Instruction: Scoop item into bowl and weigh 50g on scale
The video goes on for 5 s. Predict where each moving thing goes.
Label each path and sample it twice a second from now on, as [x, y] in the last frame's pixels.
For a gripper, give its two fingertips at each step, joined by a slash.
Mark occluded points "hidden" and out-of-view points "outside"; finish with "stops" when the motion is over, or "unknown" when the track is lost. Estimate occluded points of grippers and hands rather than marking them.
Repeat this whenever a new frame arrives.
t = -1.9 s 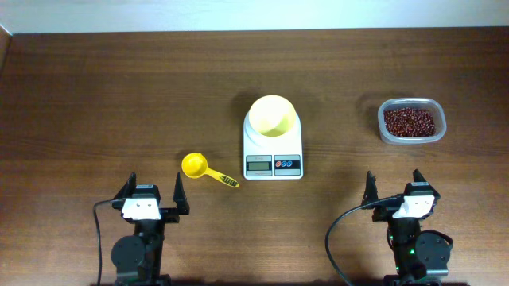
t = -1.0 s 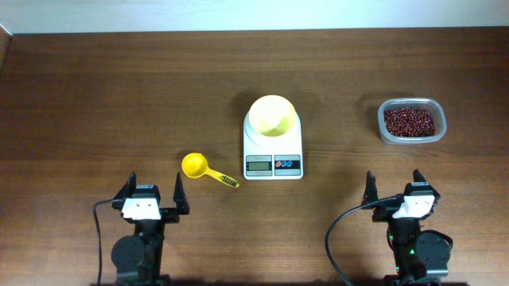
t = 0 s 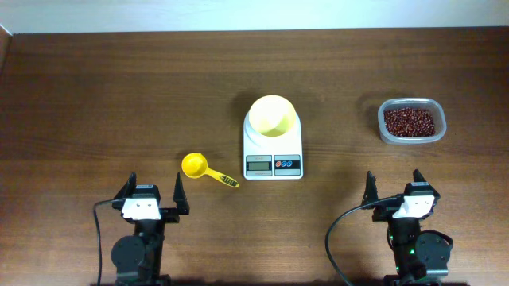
left gripper: [134, 172]/[179, 172] [134, 172]/[179, 172] [132, 171]/[178, 172] [73, 179]/[130, 164] [48, 81]/[109, 75] [98, 87]/[140, 93] [149, 93]/[170, 112] [165, 110]/[183, 127] [177, 135]/[192, 147] [185, 153]/[193, 162] [196, 160]/[185, 174]

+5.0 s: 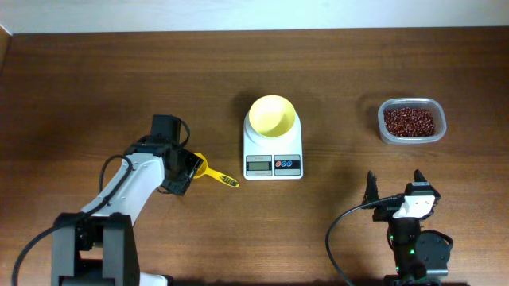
yellow measuring scoop: [204, 169] [204, 169] [204, 164] [204, 157] [198, 129] [208, 122] [214, 131] [216, 135] [224, 136] [240, 138] [249, 139]
left gripper: [196, 160]/[185, 174] [192, 163]/[187, 169] [191, 157]/[186, 163] [190, 150]/[185, 156] [182, 124]/[178, 129] [190, 118]/[186, 123] [197, 126]/[193, 130] [199, 129]/[195, 134] [206, 130]/[202, 135] [222, 132]/[218, 136] [231, 133]/[227, 137]
right gripper: [370, 171]/[417, 169] [370, 171]/[417, 169] [370, 171]/[417, 169] [370, 171]/[417, 169] [370, 171]/[417, 169] [370, 171]/[417, 169] [366, 170]/[397, 173] [367, 156]/[387, 160] [318, 148]/[328, 146] [268, 149]/[272, 144] [258, 150]/[262, 145]

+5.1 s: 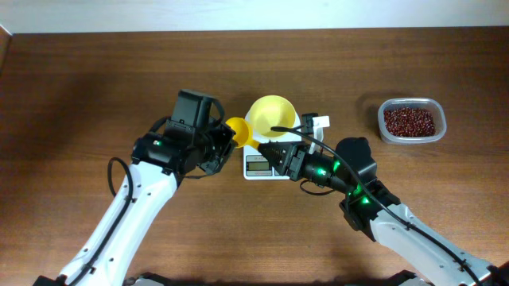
yellow measuring scoop: [249, 139] [254, 139] [255, 139] [255, 140] [254, 141] [254, 142] [274, 131] [309, 111] [328, 105] [348, 98] [356, 96]
left gripper: [231, 133]/[227, 137] [238, 133]/[234, 137] [238, 133]/[234, 137] [238, 133]/[234, 139] [238, 134]/[233, 140] [240, 135]/[232, 143] [243, 134]/[227, 149] [239, 129]/[224, 148] [237, 125]/[221, 146] [237, 128]/[222, 148] [245, 140]/[237, 153]
right gripper: [258, 149]/[262, 145] [260, 149]/[262, 145] [260, 149]/[262, 145] [260, 150]/[262, 146] [260, 150]/[262, 147] [260, 150]/[262, 147] [279, 140]/[281, 136] [314, 123]/[318, 119] [335, 117]/[338, 113] [354, 108]/[357, 104] [361, 106]/[364, 102]

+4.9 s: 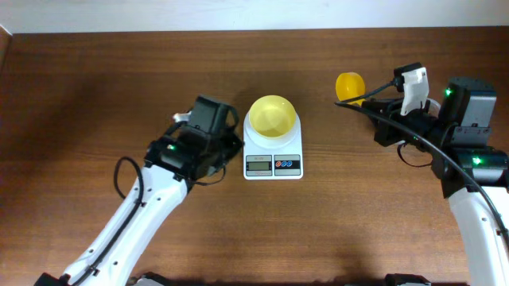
left gripper: [239, 138]/[231, 151] [266, 149]/[262, 159] [285, 162]/[281, 169] [293, 167]/[288, 171] [292, 165]/[288, 169] [292, 162]/[289, 167] [295, 163]/[292, 167] [293, 163]/[290, 167] stops

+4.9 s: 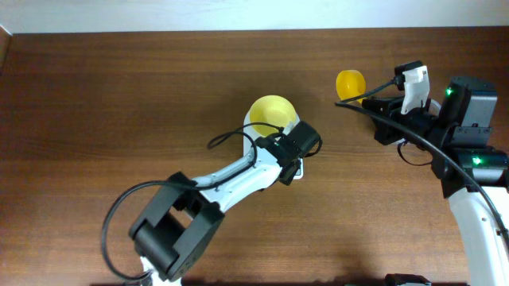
left gripper: [290, 164]/[287, 168] [290, 160]/[287, 164] [291, 160]/[288, 164] [296, 167]/[293, 171] [293, 163]/[290, 167] [294, 165]/[291, 169] [294, 165]/[291, 169] [288, 154]/[285, 159] [280, 140]/[277, 146] [249, 123]/[247, 130] [219, 111]/[218, 119]
right gripper: [362, 104]/[365, 100] [361, 100]/[365, 96] [361, 98]/[364, 94] [360, 101]/[363, 97] [360, 101]/[363, 97] [360, 102]/[363, 98] [360, 102]/[363, 98] [360, 102]/[363, 98] [360, 102]/[363, 98] [356, 94]/[359, 90] [355, 94]/[358, 90]

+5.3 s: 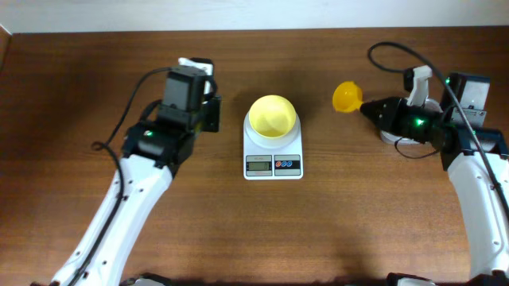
yellow measuring scoop: [355, 102] [353, 111] [369, 115] [403, 115] hidden hidden hidden [414, 120] [411, 124] stops
left gripper: [213, 111]/[213, 121] [184, 122]/[185, 148] [201, 133]/[204, 168] [215, 130]/[221, 169] [219, 126]/[224, 166] stops
right gripper: [360, 109]/[362, 105] [357, 118]/[359, 114] [372, 122]/[375, 117] [401, 125]/[405, 123] [413, 127]/[417, 125] [410, 126]/[414, 125] [412, 126]/[416, 125] [411, 130]/[416, 129] [410, 138]/[414, 135] [409, 142]/[413, 138] [405, 139]/[409, 135]

